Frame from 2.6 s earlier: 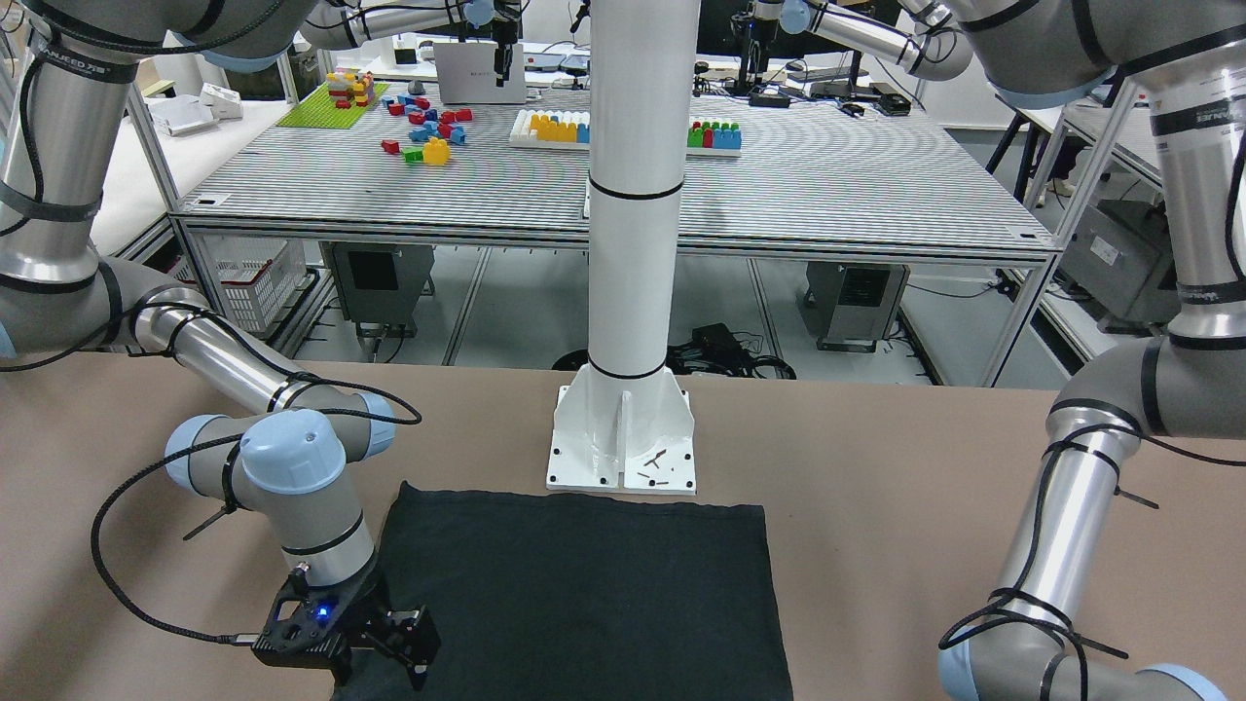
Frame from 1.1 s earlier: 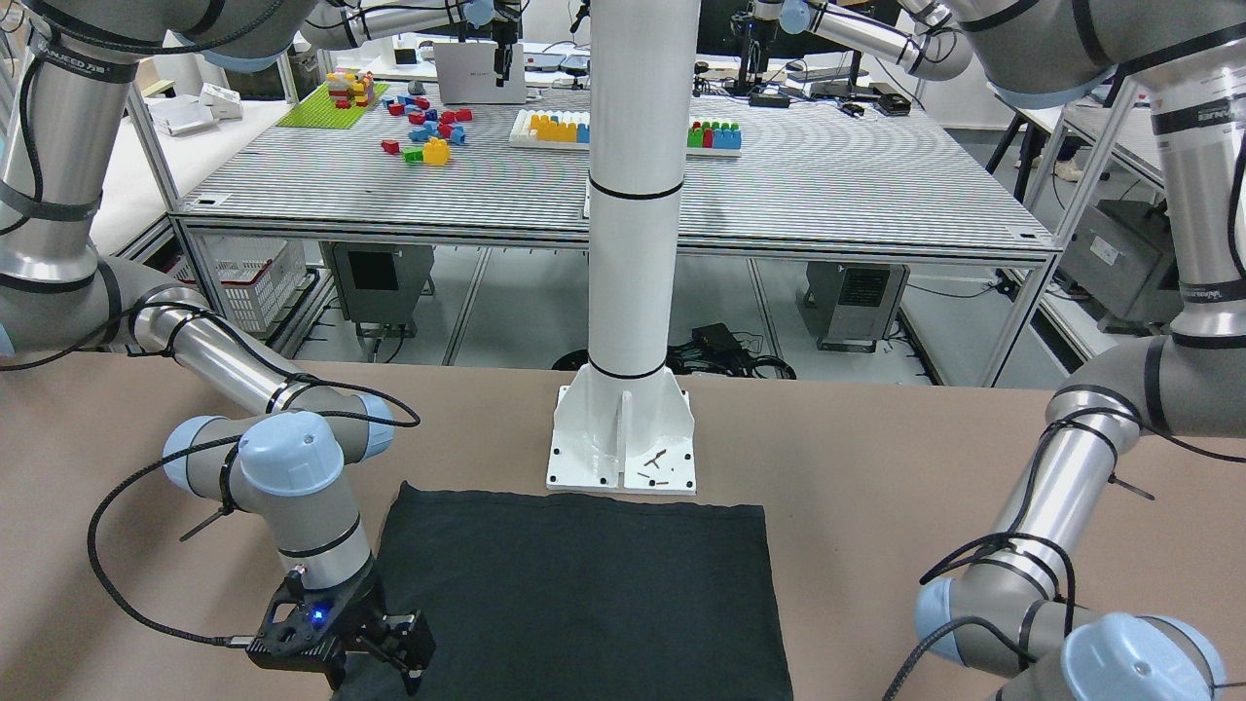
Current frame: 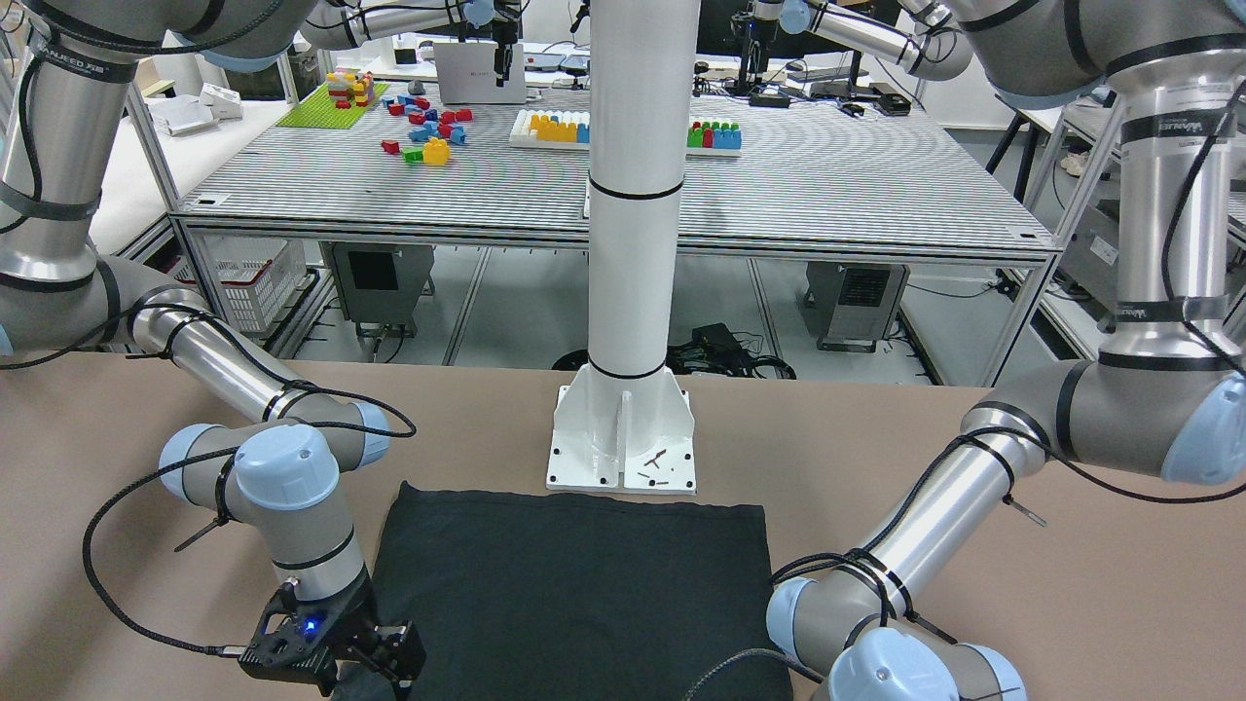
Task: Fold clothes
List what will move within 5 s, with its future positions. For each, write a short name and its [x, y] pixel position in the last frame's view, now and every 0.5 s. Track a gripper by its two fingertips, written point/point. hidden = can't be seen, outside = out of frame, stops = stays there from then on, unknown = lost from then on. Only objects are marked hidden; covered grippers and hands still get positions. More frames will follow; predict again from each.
left gripper: [325, 693]/[403, 699] [325, 694]/[403, 699] [325, 694]/[403, 699] [325, 695]/[403, 699] [322, 682]/[397, 687] [318, 666]/[390, 674] [349, 583]/[402, 599] [370, 525]/[412, 541] [382, 494]/[419, 499] [394, 493]/[411, 494] [400, 490]/[407, 490]
right gripper: outside outside outside outside outside [732, 660]/[796, 680] [745, 603]/[804, 620] [750, 570]/[805, 588] [748, 560]/[801, 583] [746, 559]/[799, 582] [740, 555]/[793, 573]

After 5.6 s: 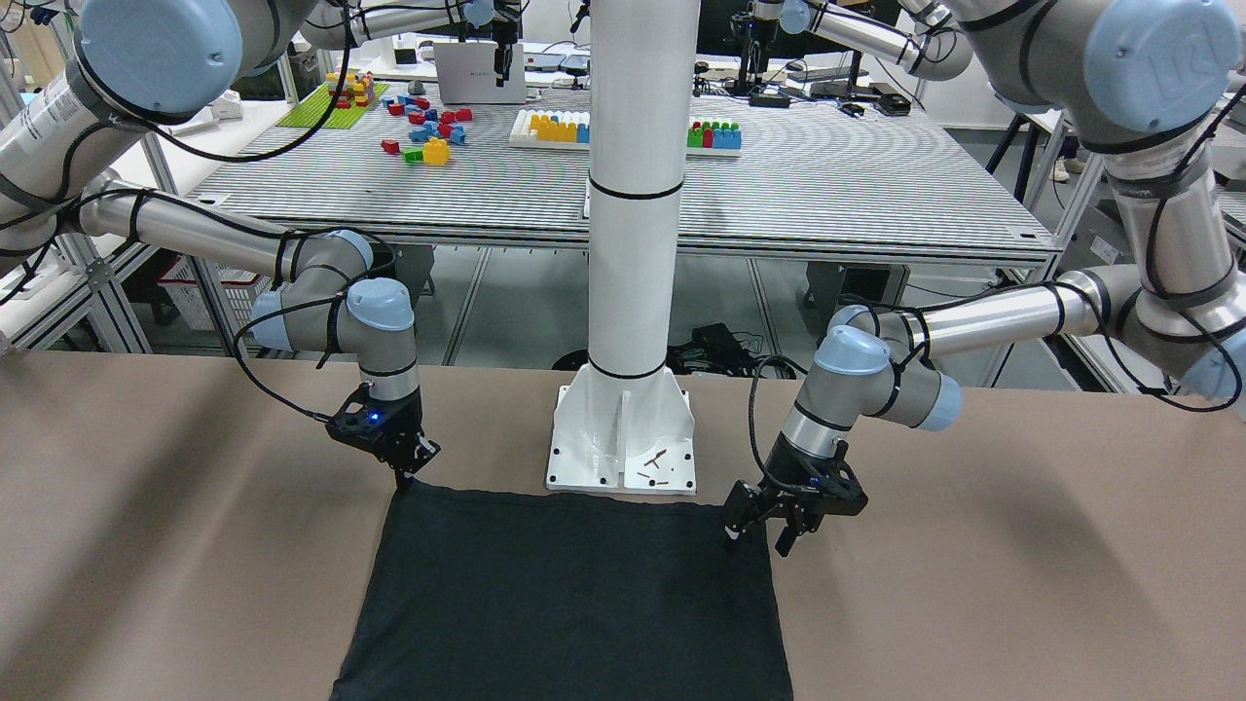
black garment: [568, 602] [568, 602] [568, 602] [569, 599] [570, 596] [570, 592] [555, 625] [540, 660] [526, 691] hidden hidden
left gripper: [401, 481]/[407, 481] [401, 481]/[407, 481] [401, 481]/[407, 481] [404, 475]/[410, 475] [408, 464]/[415, 464] [413, 454]/[420, 454] outside outside outside outside outside
right gripper: [728, 547]/[783, 555] [737, 531]/[779, 537] [746, 515]/[775, 519] [750, 498]/[770, 501] [751, 481]/[765, 483] [751, 464]/[759, 464] outside outside outside outside outside

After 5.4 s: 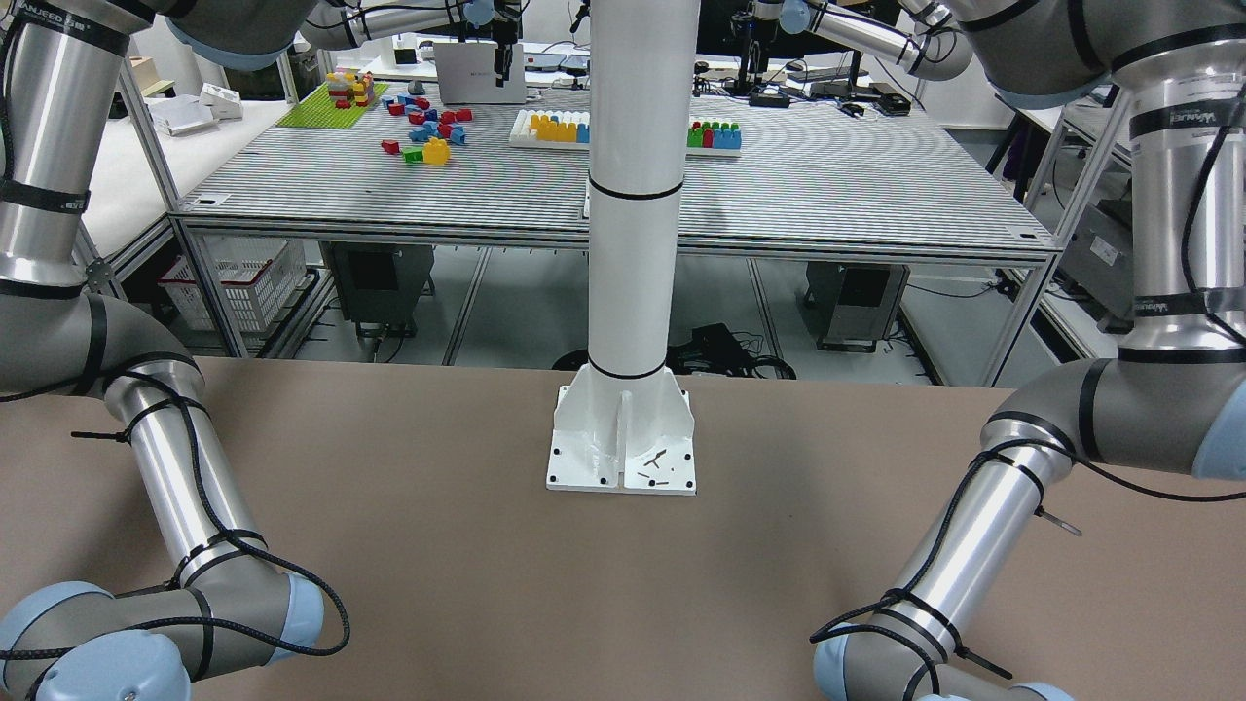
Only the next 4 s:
black garment: hidden hidden hidden hidden hidden [376, 693] [421, 663] [468, 632] [515, 601]
left gripper: outside outside outside outside outside [356, 680]/[364, 678] [400, 603]/[407, 600] [446, 524]/[452, 518] [491, 445]/[497, 437]

